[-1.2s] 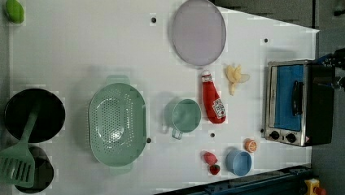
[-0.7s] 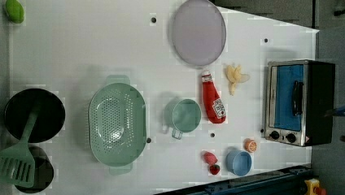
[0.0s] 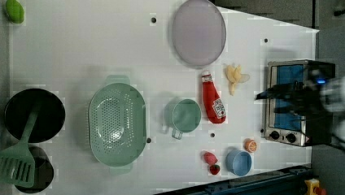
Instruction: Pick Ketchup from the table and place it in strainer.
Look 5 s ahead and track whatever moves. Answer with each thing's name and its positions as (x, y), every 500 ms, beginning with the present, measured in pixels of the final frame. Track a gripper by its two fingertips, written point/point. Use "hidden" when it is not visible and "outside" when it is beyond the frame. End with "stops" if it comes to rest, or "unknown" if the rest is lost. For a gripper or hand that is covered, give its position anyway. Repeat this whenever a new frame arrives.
red ketchup bottle: (213, 99) (213, 99) (213, 99) (213, 101) (215, 105) (234, 100) (262, 84) (225, 94) (169, 111) (123, 125) (120, 127)
black robot gripper: (256, 97)/(274, 110) (226, 107)/(243, 110) (221, 97)/(238, 98) (208, 106)/(224, 104) (205, 111)/(220, 108) (223, 107)/(238, 105) (246, 94)/(262, 96) (209, 104)/(225, 106) (154, 121)/(171, 122) (114, 133)/(132, 134) (136, 123)/(156, 127)

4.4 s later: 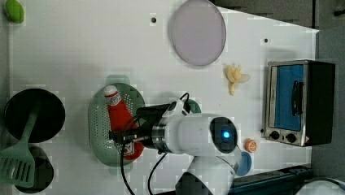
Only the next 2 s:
black robot gripper: (109, 135)/(127, 135) (131, 125)/(151, 128) (158, 113)/(180, 120) (243, 97)/(260, 92) (308, 100)/(305, 76)

